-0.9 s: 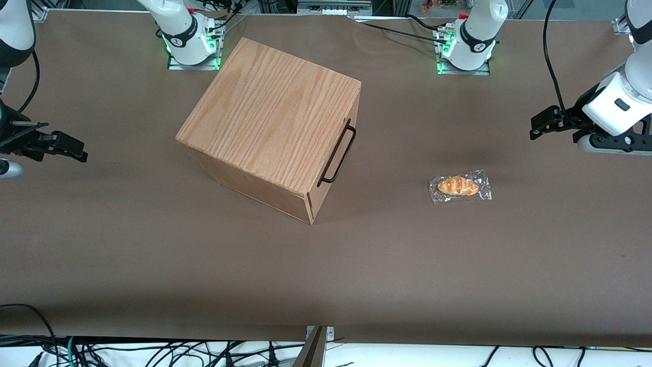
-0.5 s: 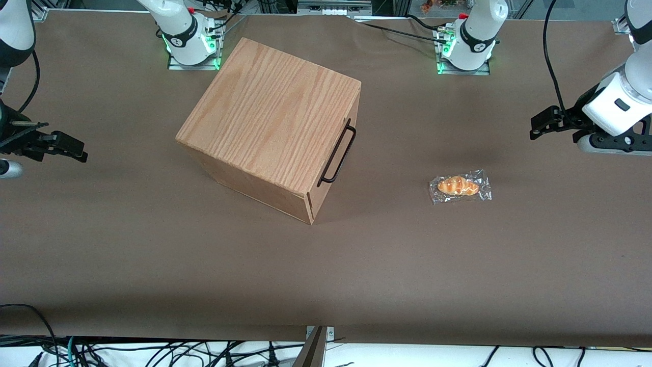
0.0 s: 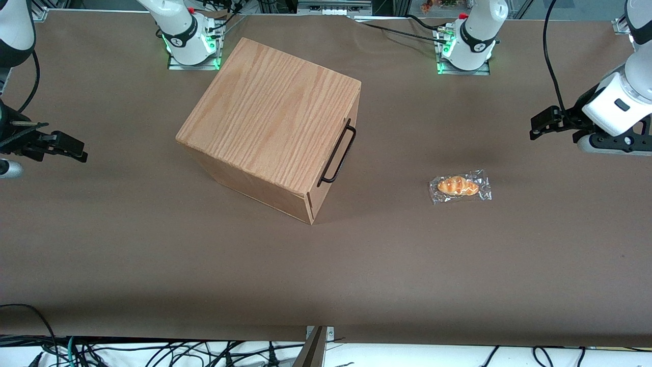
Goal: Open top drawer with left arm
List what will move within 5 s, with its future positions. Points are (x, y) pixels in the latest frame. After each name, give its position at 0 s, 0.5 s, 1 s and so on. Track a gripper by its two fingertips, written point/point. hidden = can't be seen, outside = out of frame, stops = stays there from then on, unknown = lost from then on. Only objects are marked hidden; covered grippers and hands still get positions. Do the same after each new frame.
gripper: (532, 136)/(572, 138) (532, 136)/(572, 138) (532, 136)/(572, 138) (532, 136)/(572, 138) (528, 133)/(567, 135) (468, 126)/(503, 135) (398, 144)/(428, 160) (356, 156)/(384, 173) (344, 153)/(372, 171) (337, 152)/(364, 170) (340, 155)/(366, 173)

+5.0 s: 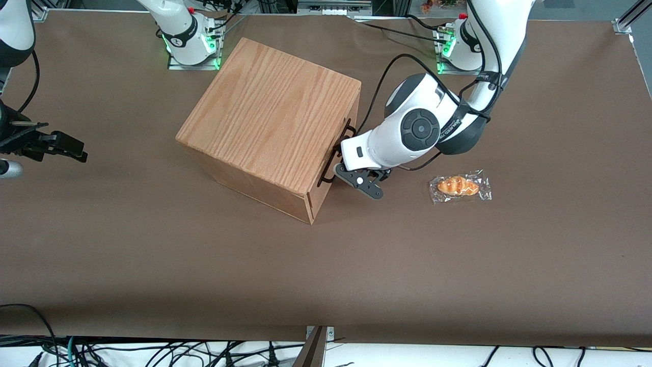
wooden top drawer with black handle: (291, 133) (293, 133) (312, 142) (339, 153) (352, 158) (359, 161) (365, 164) stops
gripper: (340, 155)/(366, 173) (342, 157)/(368, 175) (357, 164)/(384, 180) (390, 178)/(416, 195) (400, 183)/(425, 200) (411, 187)/(437, 205) (417, 189)/(442, 207) (417, 181)/(442, 199) (438, 165)/(464, 185) (502, 149)/(537, 168) (506, 145)/(545, 158)

